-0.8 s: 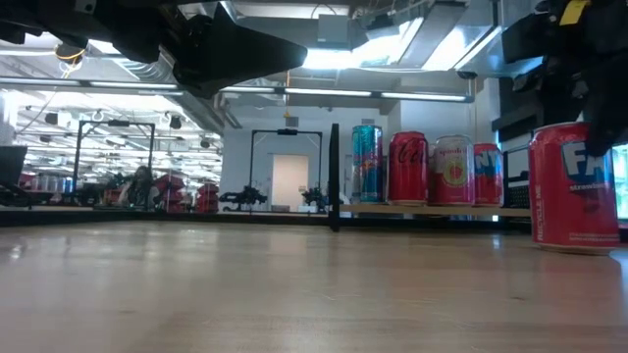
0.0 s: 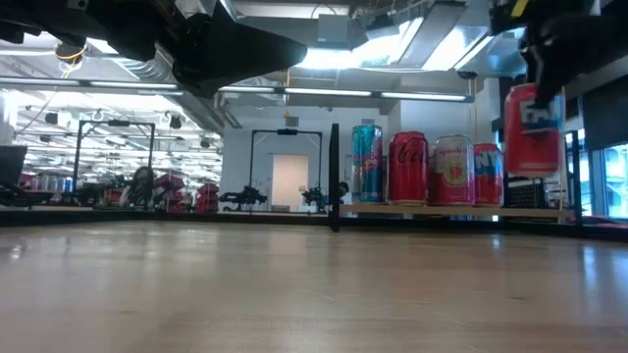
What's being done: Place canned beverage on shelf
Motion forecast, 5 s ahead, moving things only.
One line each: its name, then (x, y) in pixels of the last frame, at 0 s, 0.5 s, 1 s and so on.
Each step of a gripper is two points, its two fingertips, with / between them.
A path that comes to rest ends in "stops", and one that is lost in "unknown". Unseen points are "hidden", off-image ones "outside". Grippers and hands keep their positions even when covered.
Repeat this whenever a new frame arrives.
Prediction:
red Fanta can: (534, 130) (510, 147) (498, 169) (493, 170) stops
robot's left gripper: (308, 51)/outside (308, 51)/outside (308, 51)/outside (308, 51)/outside (308, 51)/outside (321, 62)/(325, 10) (271, 30)/(270, 29) (216, 92)/(216, 91) (182, 106)/(182, 106) (176, 100)/(175, 100) (152, 108)/(152, 107)
robot's right gripper: (541, 109)/(532, 105) (510, 129)/(516, 128) (494, 149)/(503, 148) (486, 155)/(494, 153) (495, 131)/(502, 131) (458, 80)/(460, 94) (457, 97)/(457, 97) (475, 105)/(475, 105) (492, 106)/(492, 106) stops

